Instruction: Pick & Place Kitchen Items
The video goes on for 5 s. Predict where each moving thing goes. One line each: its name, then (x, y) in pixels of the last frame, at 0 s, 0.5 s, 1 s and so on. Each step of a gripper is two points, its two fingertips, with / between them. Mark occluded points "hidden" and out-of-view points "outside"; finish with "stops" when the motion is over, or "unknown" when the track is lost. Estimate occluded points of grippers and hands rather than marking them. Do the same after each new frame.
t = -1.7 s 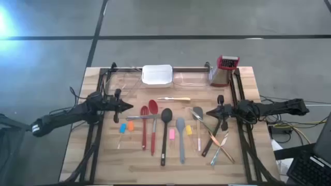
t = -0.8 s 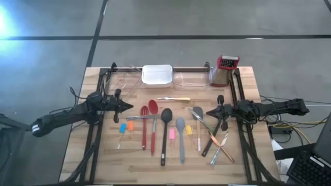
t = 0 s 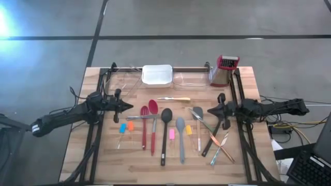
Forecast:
copper table knife: (221, 146) (221, 146) (221, 146) (221, 146) (221, 146) (221, 146) (221, 146) (221, 146) (221, 146) (220, 145) (215, 133)
robot's right gripper: (207, 111)/(207, 111) (220, 97)/(220, 97) (203, 101)/(203, 101) (209, 123)/(209, 123) (220, 137)/(220, 137) (221, 142)/(223, 140) (219, 146)/(222, 143) (221, 152)/(225, 148) (222, 151)/(225, 147) (223, 151)/(223, 151) (217, 134)/(217, 133)

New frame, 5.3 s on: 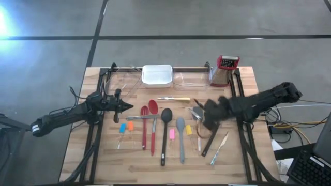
copper table knife: (208, 111) hidden hidden (194, 74) (191, 79) stops
robot's right gripper: (209, 112)/(209, 112) (197, 81)/(198, 80) (191, 69)/(191, 68) (192, 76)/(192, 76) (194, 82)/(194, 82) (194, 82)/(194, 81) (192, 79)/(193, 76) (189, 71)/(191, 68) (193, 81)/(194, 79) (199, 111)/(201, 108) (210, 131)/(213, 130)

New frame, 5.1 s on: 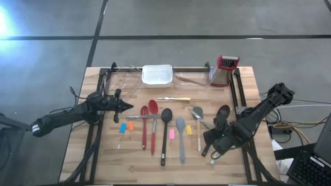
black slotted spoon: (216, 129) (216, 129) (216, 129) (216, 129) (216, 129) (216, 126) (210, 114) (199, 106) (186, 102) (173, 97) (163, 91)
silver table knife: (220, 148) (220, 148) (220, 148) (219, 148) (219, 148) (228, 151) stops
robot's left gripper: (134, 108)/(134, 108) (134, 108)/(134, 108) (134, 108)/(134, 108) (134, 108)/(134, 108) (134, 108)/(134, 108) (134, 108)/(134, 108) (134, 108)/(134, 108) (134, 108)/(134, 108) (134, 102)/(134, 103) (133, 96)/(133, 100) (138, 90)/(137, 96)
robot's right gripper: (211, 132)/(215, 131) (214, 134)/(218, 134) (212, 136)/(216, 136) (211, 134)/(217, 135) (212, 135)/(216, 135) (213, 133)/(215, 133) (208, 120)/(210, 120) (202, 112)/(204, 111) (188, 110)/(190, 108) (176, 105)/(178, 103) (165, 98)/(166, 96)

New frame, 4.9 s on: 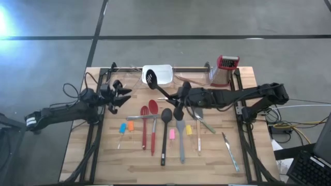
black slotted spoon: (163, 91) (161, 87) (161, 84) (158, 85) (159, 86) (159, 84) (159, 84) (156, 83) (141, 65) (124, 58) (121, 63)
robot's left gripper: (136, 91)/(135, 97) (152, 92)/(151, 98) (167, 94)/(165, 101) (169, 92)/(167, 99) (169, 90)/(168, 97) (170, 90)/(168, 97) (171, 93)/(170, 96) (166, 94)/(165, 97) (142, 74)/(144, 77) (123, 70)/(126, 71) (120, 75)/(123, 76)
robot's right gripper: (166, 100)/(167, 97) (163, 94)/(164, 91) (162, 91)/(163, 88) (161, 92)/(162, 90) (161, 92)/(161, 89) (161, 90)/(161, 87) (161, 91)/(162, 88) (166, 91)/(167, 84) (176, 100)/(177, 94) (177, 103)/(179, 98) (177, 102)/(179, 98)

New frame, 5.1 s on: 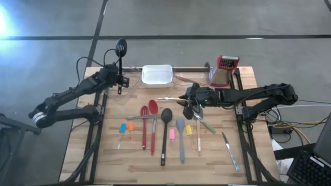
black slotted spoon: (121, 64) (124, 68) (124, 70) (124, 72) stops
robot's left gripper: (121, 76)/(123, 77) (123, 80)/(125, 81) (123, 83)/(125, 84) (122, 85)/(124, 85) (121, 84)/(125, 85) (118, 84)/(126, 85) (119, 74)/(126, 76) (130, 79)/(135, 84) (142, 99)/(143, 109) (133, 119)/(134, 127) (116, 128)/(123, 133)
robot's right gripper: (177, 102)/(179, 98) (177, 102)/(179, 98) (178, 104)/(180, 100) (179, 104)/(181, 100) (179, 104)/(181, 100) (179, 104)/(181, 100) (179, 104)/(180, 100) (179, 104)/(180, 101) (179, 107)/(181, 104) stops

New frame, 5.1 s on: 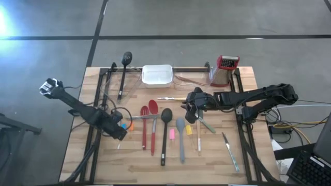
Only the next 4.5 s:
blue silicone brush with clear handle: (121, 134) (121, 134) (121, 134) (121, 134) (120, 133) (119, 132) hidden hidden (145, 76) (153, 71)
robot's left gripper: (115, 128)/(122, 133) (117, 124)/(122, 131) (117, 124)/(123, 131) (121, 125)/(126, 132) (119, 126)/(123, 131) (119, 127)/(120, 128) (127, 121)/(127, 122) (144, 90)/(145, 91) (152, 69)/(153, 70) (160, 61)/(160, 62)
robot's right gripper: (181, 106)/(182, 103) (181, 106)/(182, 103) (181, 106)/(182, 103) (181, 106)/(182, 103) (181, 106)/(182, 103) (181, 106)/(182, 103) (181, 106)/(182, 103) (188, 107)/(189, 105) stops

